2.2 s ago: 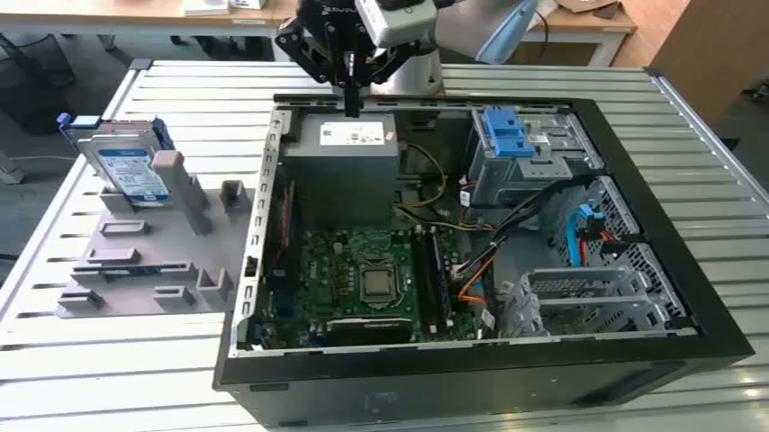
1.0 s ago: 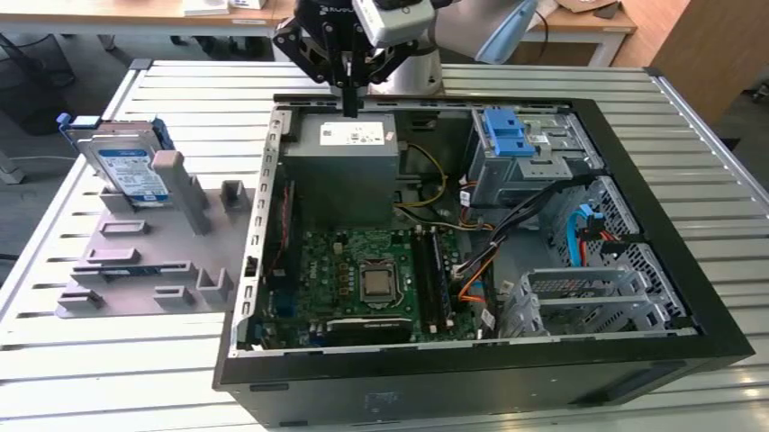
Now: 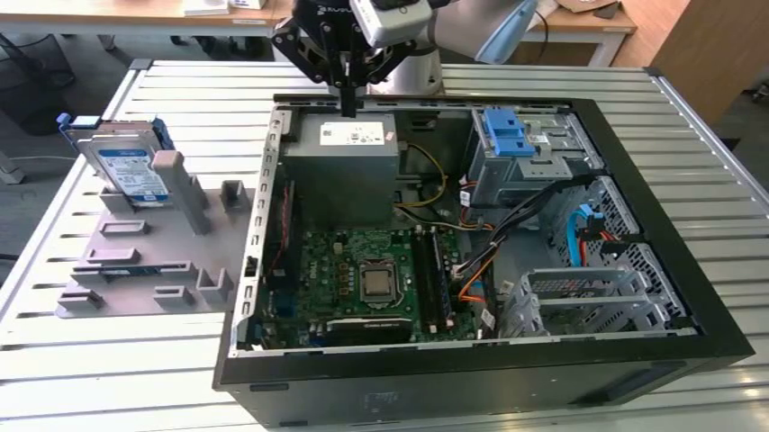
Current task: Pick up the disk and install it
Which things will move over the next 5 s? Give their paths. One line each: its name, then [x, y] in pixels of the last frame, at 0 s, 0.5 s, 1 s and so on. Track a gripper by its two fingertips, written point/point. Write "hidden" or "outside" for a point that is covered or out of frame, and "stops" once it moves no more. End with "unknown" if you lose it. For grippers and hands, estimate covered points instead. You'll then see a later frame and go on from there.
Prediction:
robot gripper: [345, 116]/[352, 116] [342, 116]/[349, 116] [339, 116]/[346, 116] [335, 116]/[342, 116] [331, 116]/[338, 116] [328, 115]/[335, 115] [325, 115]/[332, 115] [323, 115]/[330, 115] [319, 115]/[326, 115] stops

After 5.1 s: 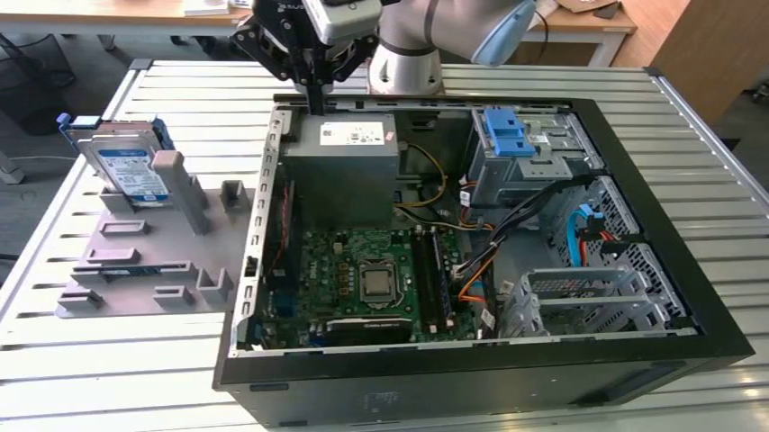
robot gripper: [314, 115]/[321, 115] [311, 115]/[318, 115] [309, 114]/[316, 114] [306, 114]/[314, 114] [303, 114]/[311, 114] [301, 114]/[308, 114] [299, 114]/[307, 114] [297, 114]/[304, 114] [295, 114]/[303, 114] stops

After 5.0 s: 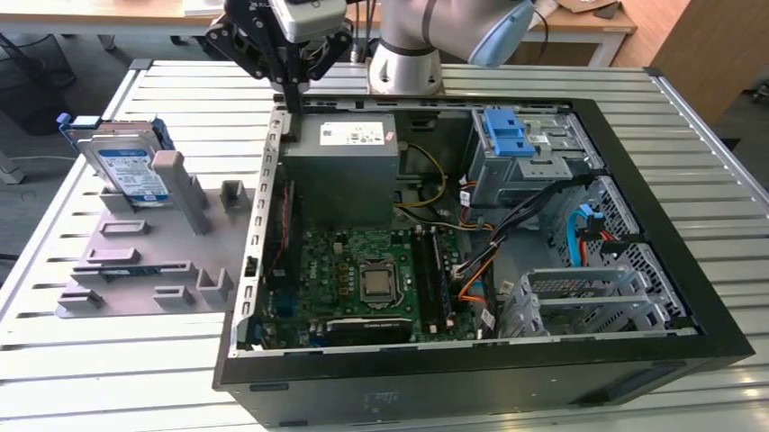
robot gripper: [291, 113]/[298, 113] [288, 113]/[296, 113] [286, 113]/[293, 113] [283, 113]/[291, 113] [281, 113]/[289, 113] [280, 113]/[287, 113] [278, 112]/[285, 112] [276, 112]/[283, 112] [274, 112]/[281, 112] stops

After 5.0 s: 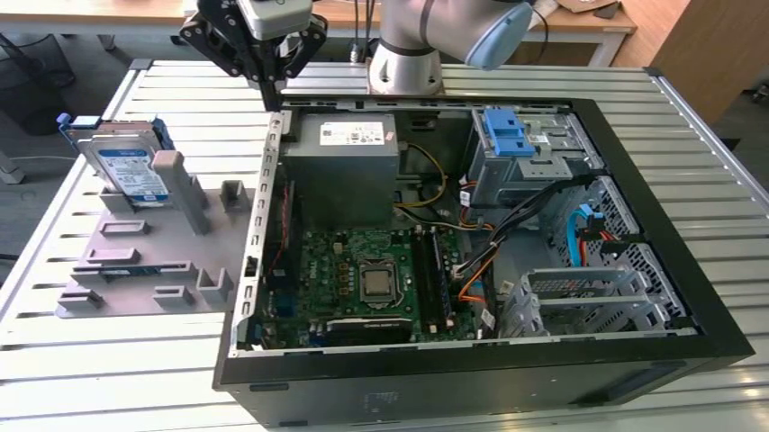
robot gripper: [269, 112]/[276, 112] [267, 111]/[274, 111] [265, 110]/[272, 110] [263, 110]/[270, 110] [260, 110]/[268, 110] [259, 110]/[266, 110] [257, 109]/[264, 109] [254, 109]/[262, 109] [252, 109]/[260, 109] stops

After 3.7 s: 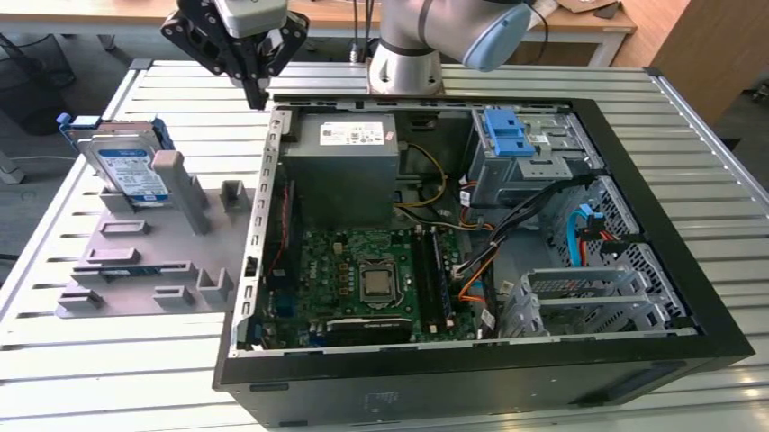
robot gripper: [254, 109]/[261, 109] [252, 109]/[259, 109] [250, 109]/[257, 109] [247, 108]/[255, 108] [245, 108]/[253, 108] [243, 108]/[250, 108] [241, 107]/[248, 107] [238, 107]/[246, 107] [236, 107]/[243, 107] stops

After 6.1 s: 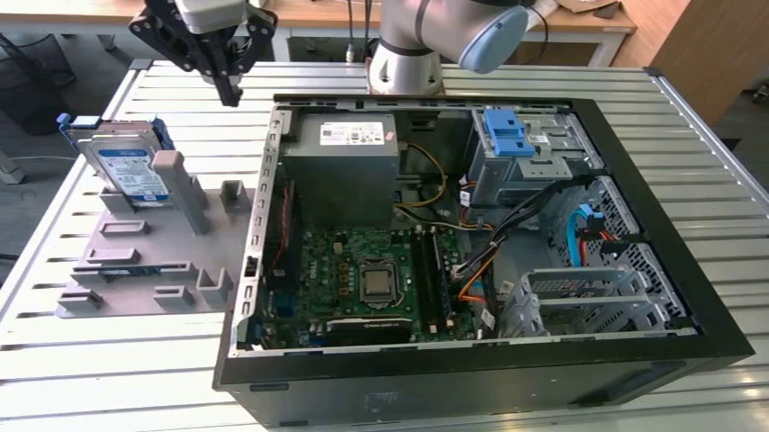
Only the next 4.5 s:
robot gripper: [227, 106]/[234, 106] [224, 106]/[231, 106] [222, 106]/[229, 106] [219, 106]/[226, 106] [216, 106]/[223, 106] [215, 106]/[222, 106] [213, 106]/[220, 106] [210, 106]/[217, 106] [206, 106]/[213, 106] [203, 106]/[210, 106]

